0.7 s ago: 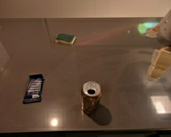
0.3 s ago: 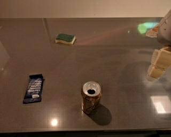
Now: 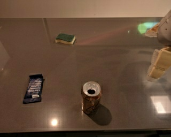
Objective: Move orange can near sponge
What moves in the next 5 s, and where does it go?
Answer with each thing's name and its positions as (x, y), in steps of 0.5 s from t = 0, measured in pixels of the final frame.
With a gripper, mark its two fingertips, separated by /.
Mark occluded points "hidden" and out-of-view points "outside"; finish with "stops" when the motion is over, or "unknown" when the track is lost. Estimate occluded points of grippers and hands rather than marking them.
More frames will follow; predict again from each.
orange can: (91, 98) (91, 98) (91, 98) (91, 98) (91, 98) (91, 98) (91, 98) (91, 97) (92, 95) (98, 80) (102, 63)
robot gripper: (145, 35)/(150, 80) (136, 41)/(144, 89) (125, 49)/(134, 97) (112, 56)/(123, 105) (104, 60)/(114, 110) (97, 63)/(105, 113) (90, 70)/(97, 116) (85, 77)/(91, 114) (85, 81)/(87, 105) (92, 67)/(92, 87) (97, 51)/(94, 67)

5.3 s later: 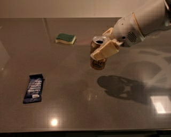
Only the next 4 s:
orange can: (99, 53) (93, 42) (87, 34) (83, 32) (80, 33) (78, 34) (77, 37) (76, 38) (75, 38)
robot gripper: (96, 41)/(91, 56) (91, 31)/(85, 43) (85, 24)/(79, 34) (81, 23)/(75, 33) (78, 24)/(72, 33) (77, 26)/(71, 35) (76, 28)/(70, 37) (75, 30)/(69, 38) (74, 30)/(68, 38)

